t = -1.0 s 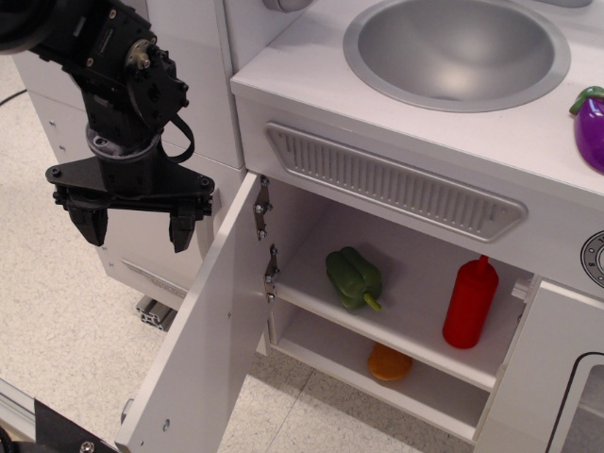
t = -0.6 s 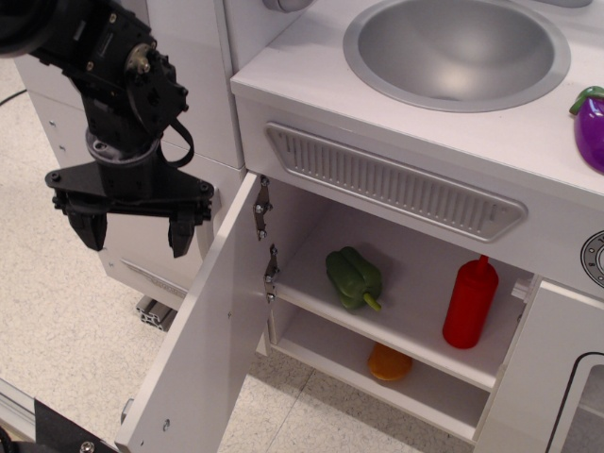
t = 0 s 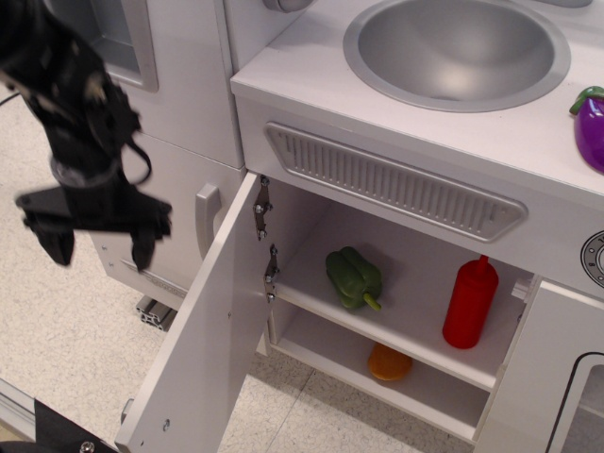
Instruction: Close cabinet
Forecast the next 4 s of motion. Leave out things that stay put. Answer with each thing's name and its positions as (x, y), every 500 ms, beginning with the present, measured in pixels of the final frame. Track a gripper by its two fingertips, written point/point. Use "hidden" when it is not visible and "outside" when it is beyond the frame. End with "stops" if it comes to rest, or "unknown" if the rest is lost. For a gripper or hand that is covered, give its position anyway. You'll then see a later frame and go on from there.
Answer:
white cabinet door: (205, 357) (232, 361) (283, 359) (348, 326) (361, 319) (365, 315) (371, 307) (377, 299) (381, 290)
black robot gripper: (64, 265)/(142, 271) (104, 318)/(182, 326) (158, 345)/(239, 348) (268, 322)/(347, 322) (258, 347)/(338, 355) (265, 361)/(344, 369) (304, 358)/(378, 362) (338, 356)/(408, 357) (356, 358)/(422, 358)

